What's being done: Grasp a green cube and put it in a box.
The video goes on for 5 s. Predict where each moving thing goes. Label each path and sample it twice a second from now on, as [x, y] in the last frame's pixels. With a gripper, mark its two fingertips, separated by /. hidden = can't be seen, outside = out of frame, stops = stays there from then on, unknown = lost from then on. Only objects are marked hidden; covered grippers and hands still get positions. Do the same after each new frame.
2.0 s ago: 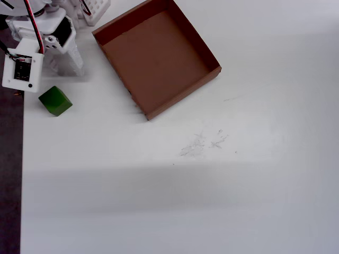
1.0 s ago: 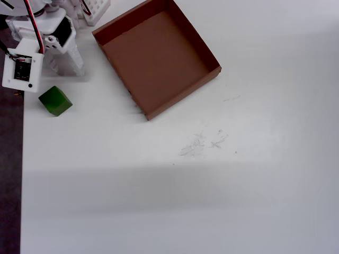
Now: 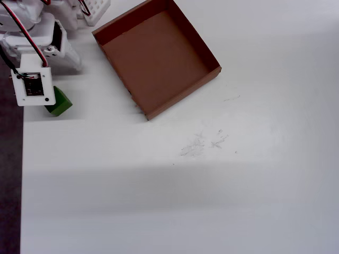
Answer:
green cube: [56, 101] [56, 101] [56, 101] [56, 101] [56, 101] [56, 101] [56, 101] [58, 101] [54, 96] [57, 81] [78, 63]
white robot gripper: [80, 69]/[54, 69] [72, 71]/[38, 79] [62, 70]/[27, 87] [59, 79]/[26, 99] [61, 86]/[29, 108] [67, 90]/[37, 112] [76, 92]/[47, 110] [70, 94]/[48, 110] [65, 89]/[44, 105] [68, 74]/[47, 91] [88, 55]/[69, 74]

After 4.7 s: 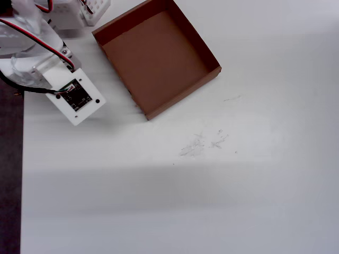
green cube: [60, 73] [91, 57] [122, 41] [136, 38] [140, 44] [141, 46] stops
white robot gripper: [71, 65]/[50, 83] [100, 48]/[82, 68] [129, 31]/[115, 53] [143, 28]/[130, 50] [146, 34]/[134, 55] [149, 33]/[135, 57] [133, 38]/[115, 59] [105, 49]/[80, 63] [89, 64]/[61, 68] [90, 76]/[64, 73] [90, 78]/[65, 74]

